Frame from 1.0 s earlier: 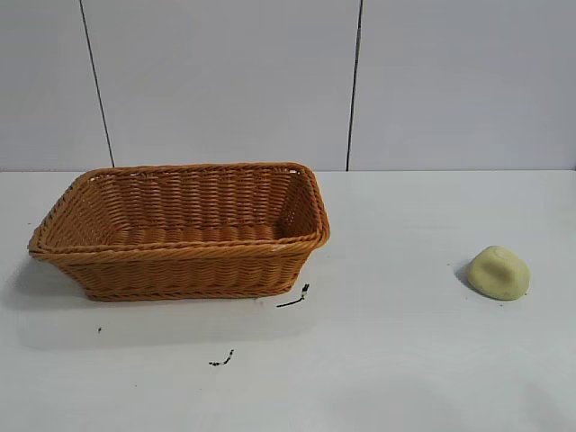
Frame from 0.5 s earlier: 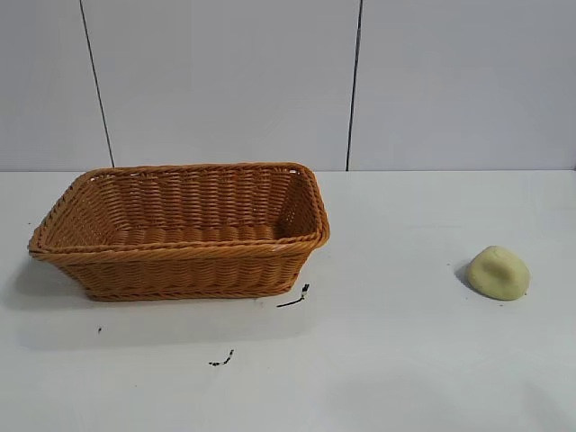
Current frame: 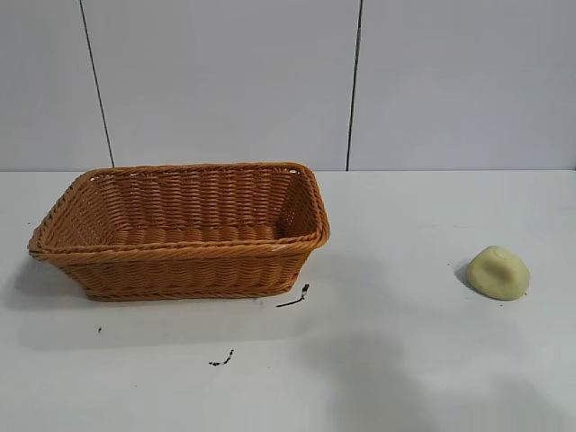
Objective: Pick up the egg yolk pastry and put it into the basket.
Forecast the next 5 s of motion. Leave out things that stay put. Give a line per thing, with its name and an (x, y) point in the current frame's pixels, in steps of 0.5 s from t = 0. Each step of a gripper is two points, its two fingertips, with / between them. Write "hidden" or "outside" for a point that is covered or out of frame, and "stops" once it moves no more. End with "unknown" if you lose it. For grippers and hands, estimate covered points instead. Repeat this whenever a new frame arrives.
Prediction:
pale yellow egg yolk pastry: (498, 273) (498, 273) (498, 273) (498, 273) (498, 273) (501, 256) (497, 112) (380, 93) (246, 151) (233, 220) (230, 232)
robot's right gripper: outside (542, 179)/outside (454, 201)/(505, 199) (453, 251)/(502, 248) (455, 274)/(502, 271) (484, 262)/(492, 261) (483, 110)/(492, 109) (347, 92)/(355, 91) (221, 151)/(229, 149) (215, 219)/(235, 212) (202, 139)/(251, 128)

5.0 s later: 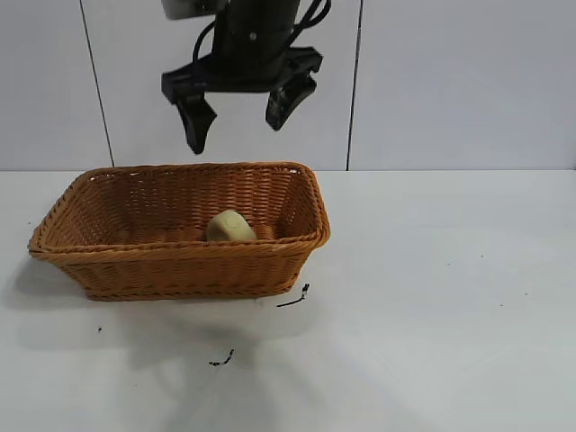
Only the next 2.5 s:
robot's right gripper: (202, 139)/(251, 128) (326, 81)/(372, 76) (426, 60)/(473, 59) (494, 8)/(552, 7) outside outside

